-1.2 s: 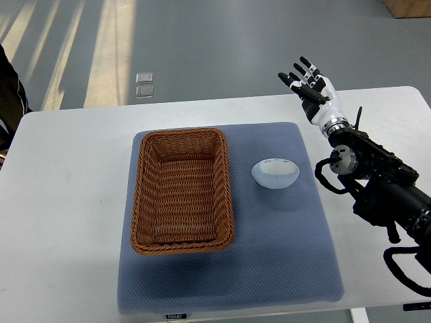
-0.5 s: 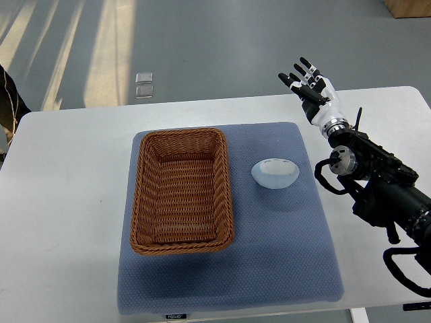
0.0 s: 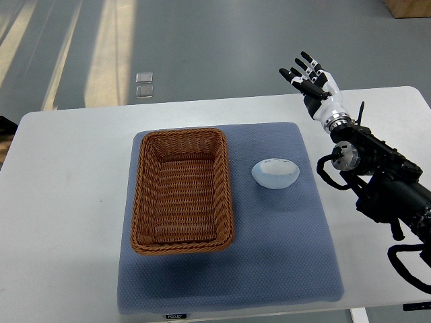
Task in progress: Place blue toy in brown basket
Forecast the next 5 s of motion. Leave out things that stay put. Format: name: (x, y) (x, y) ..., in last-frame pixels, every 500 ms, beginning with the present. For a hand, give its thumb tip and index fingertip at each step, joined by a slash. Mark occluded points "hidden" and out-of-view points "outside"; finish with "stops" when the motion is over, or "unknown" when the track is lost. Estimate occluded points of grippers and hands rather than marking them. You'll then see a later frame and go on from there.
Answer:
light blue plush toy: (275, 174) (275, 174) (275, 174) (275, 174) (275, 174) (275, 174) (276, 180) (271, 150) (222, 132) (196, 172) (183, 188)
five-fingered robot hand: (294, 83)/(302, 52) (287, 110)/(275, 78) (281, 147)/(242, 115) (293, 173)/(254, 145) (282, 187)/(249, 157) (282, 190)/(255, 159) (272, 186)/(260, 169) (266, 154)/(254, 138) (217, 136)/(205, 117) (191, 176)/(178, 159) (188, 195)/(165, 169)

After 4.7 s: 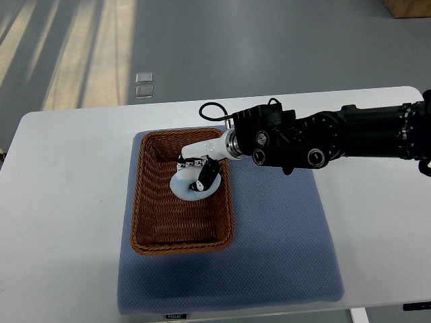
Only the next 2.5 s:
light blue plush toy: (195, 183) (174, 191) (173, 197) stops
five-fingered robot hand: (191, 187)/(178, 170) (186, 201)/(157, 167) (185, 174)/(157, 135) (212, 90)/(213, 52) (269, 79)/(275, 53) (320, 87)/(324, 73)

